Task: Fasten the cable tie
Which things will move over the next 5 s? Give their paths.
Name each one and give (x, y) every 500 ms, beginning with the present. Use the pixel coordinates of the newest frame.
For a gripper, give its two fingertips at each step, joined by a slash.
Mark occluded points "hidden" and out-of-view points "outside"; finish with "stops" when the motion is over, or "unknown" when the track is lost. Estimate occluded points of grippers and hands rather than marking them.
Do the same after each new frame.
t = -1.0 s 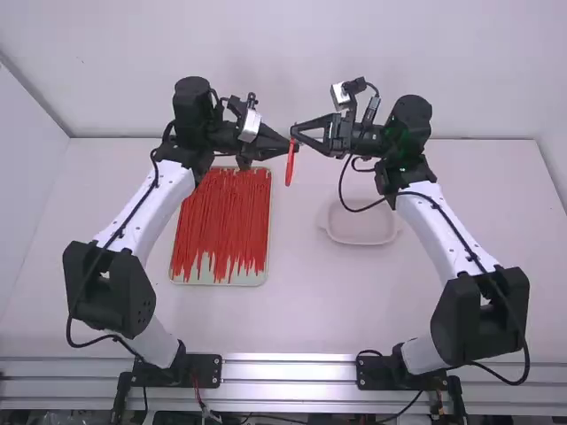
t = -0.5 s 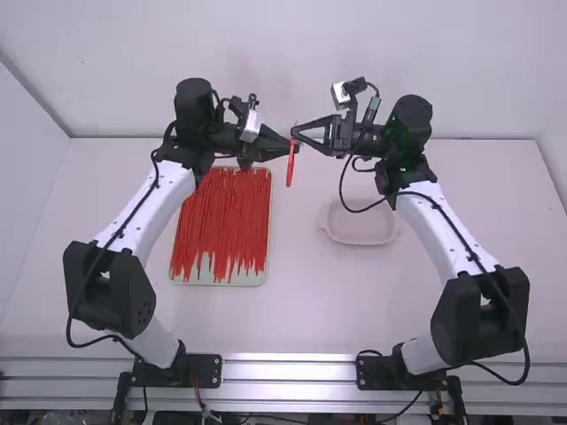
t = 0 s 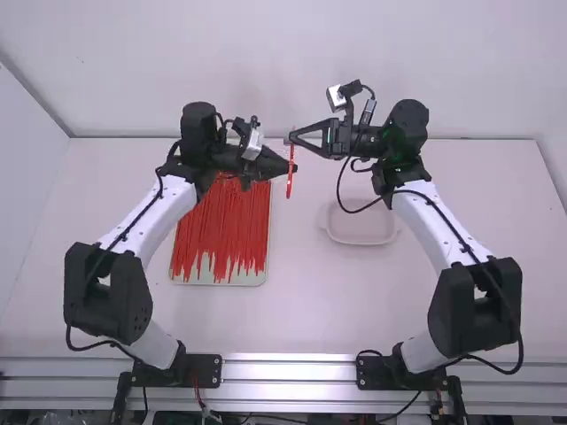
red cable tie: (291, 166) (292, 157) (294, 148) (295, 139) (294, 130) (299, 126) (322, 139) (345, 152) (364, 165) (366, 178) (366, 193)
robot's left gripper: (297, 169)/(297, 169) (293, 201)/(293, 201) (293, 201)/(293, 201) (290, 183)/(290, 183) (291, 169)/(291, 169) (290, 165)/(290, 165) (286, 137)/(285, 168) (280, 155)/(289, 167) (266, 180)/(284, 182) (262, 182)/(282, 184) (263, 184)/(282, 185)
robot's right gripper: (291, 135)/(291, 135) (294, 133)/(294, 133) (307, 122)/(306, 125) (303, 129)/(299, 134) (279, 145)/(277, 148) (277, 146)/(277, 146) (286, 144)/(286, 144) (327, 150)/(327, 150) (351, 181)/(351, 181) (359, 201)/(359, 201) (355, 206)/(355, 206)

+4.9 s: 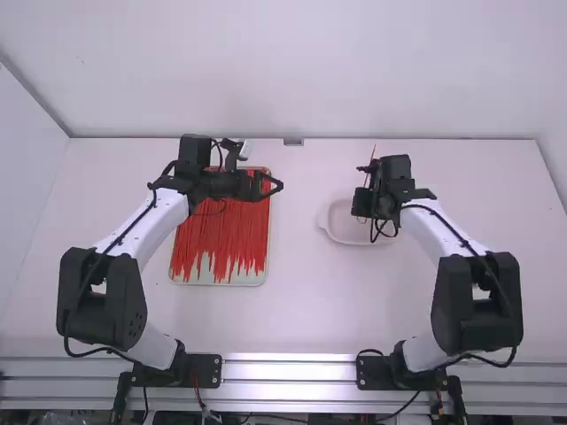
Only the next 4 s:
red cable tie: (367, 189) (357, 206) (351, 212) stops
robot's left gripper: (263, 183)/(282, 185) (263, 184)/(282, 185) (256, 190)/(276, 189) (242, 177)/(266, 180) (214, 167)/(238, 175) (193, 189)/(209, 193) (182, 224)/(185, 225) (187, 247)/(187, 247) (184, 244)/(184, 244)
robot's right gripper: (356, 203)/(356, 203) (352, 215)/(357, 215) (342, 221)/(374, 228) (337, 203)/(371, 207) (382, 197)/(411, 199) (396, 199)/(414, 200) (405, 219)/(409, 219) (401, 247)/(401, 247) (402, 249)/(402, 249)

